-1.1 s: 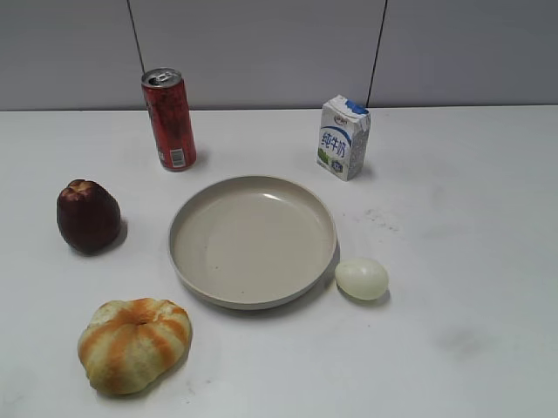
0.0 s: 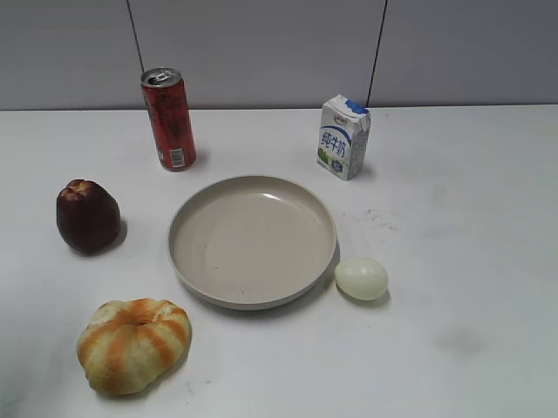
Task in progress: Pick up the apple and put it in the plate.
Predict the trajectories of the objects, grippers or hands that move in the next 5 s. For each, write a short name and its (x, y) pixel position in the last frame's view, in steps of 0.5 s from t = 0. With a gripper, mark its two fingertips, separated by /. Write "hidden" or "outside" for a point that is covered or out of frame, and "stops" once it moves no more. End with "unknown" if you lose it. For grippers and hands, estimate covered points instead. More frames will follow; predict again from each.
dark red apple: (88, 217) (88, 217) (88, 217) (88, 201) (229, 171) (254, 234) stops
robot's left gripper: outside (18, 153)/(76, 162) (64, 203)/(112, 212) (72, 198)/(110, 203) (207, 144)/(244, 157) (249, 219)/(283, 237) (230, 141)/(277, 165) (47, 90)/(104, 110) outside outside outside

